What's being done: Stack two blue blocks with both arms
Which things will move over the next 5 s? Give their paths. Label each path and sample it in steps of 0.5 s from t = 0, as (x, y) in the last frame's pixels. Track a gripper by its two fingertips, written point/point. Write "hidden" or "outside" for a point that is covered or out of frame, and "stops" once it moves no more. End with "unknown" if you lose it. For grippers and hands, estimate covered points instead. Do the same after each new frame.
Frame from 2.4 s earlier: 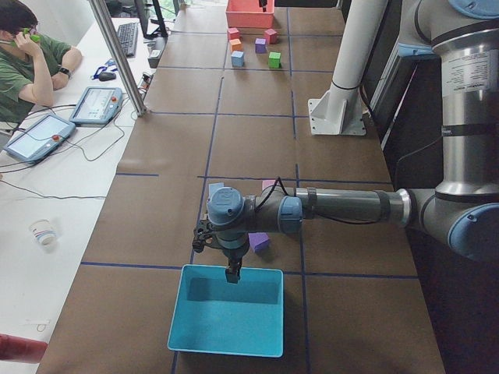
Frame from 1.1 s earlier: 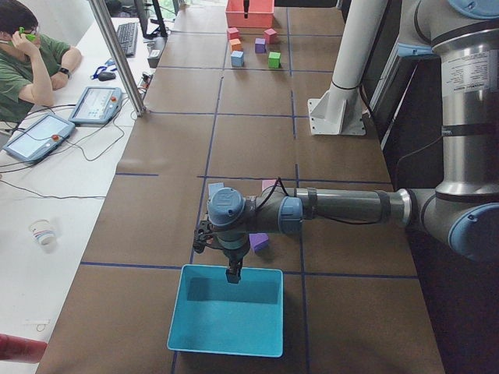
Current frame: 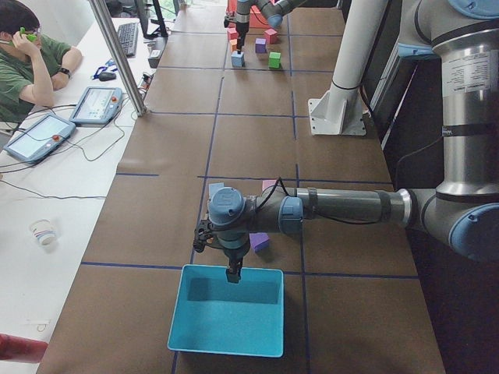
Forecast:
light blue block: (238, 59) (238, 59) (238, 59) (235, 63) (231, 68) (226, 74) (228, 96) (230, 107) stops
robot's left gripper: (238, 278)/(244, 250) (238, 277)/(244, 249) (238, 277)/(244, 249) (238, 277)/(244, 249) (237, 276)/(244, 249) (237, 274)/(243, 247) (237, 273)/(243, 246) (238, 274)/(245, 247) (239, 273)/(246, 245) (235, 267)/(243, 240) (220, 256)/(230, 230)
robot's right gripper: (240, 55)/(243, 47) (241, 59)/(244, 50) (240, 62)/(242, 54) (238, 64)/(241, 55) (234, 65)/(236, 60) (228, 78)/(229, 73) (229, 102)/(230, 96) (232, 114)/(233, 106) (229, 111)/(231, 99) (223, 78)/(223, 68) (230, 38)/(225, 29)

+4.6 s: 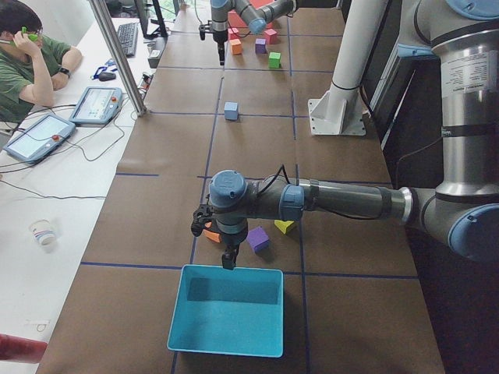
light blue block: hidden hidden hidden (218, 193) (218, 193) (218, 193) (217, 192) (217, 181) (219, 144) (222, 107) (225, 98)
robot's left gripper: (233, 265)/(241, 239) (215, 252)/(226, 227) (202, 225)/(211, 201) (216, 199)/(221, 178) (221, 194)/(222, 175) (219, 199)/(219, 181) (222, 202)/(222, 186) (219, 191)/(220, 181) (214, 143)/(215, 134) (223, 105)/(225, 98) (232, 105)/(234, 99)
robot's right gripper: (223, 67)/(222, 57) (234, 27)/(229, 19) (254, 5)/outside (257, 4)/outside stops

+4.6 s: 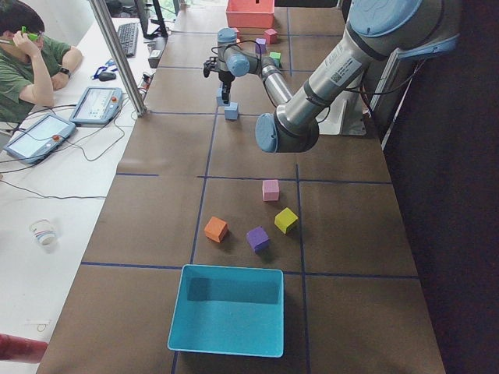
robot's left gripper: (226, 104)/(228, 97) (233, 106)/(235, 99) (233, 107)/(235, 100) (232, 106)/(236, 95) (227, 104)/(231, 93) (213, 143)/(222, 130) (206, 208)/(217, 187) (227, 259)/(236, 233) (240, 280)/(245, 251) (242, 285)/(248, 256) (242, 284)/(247, 256)

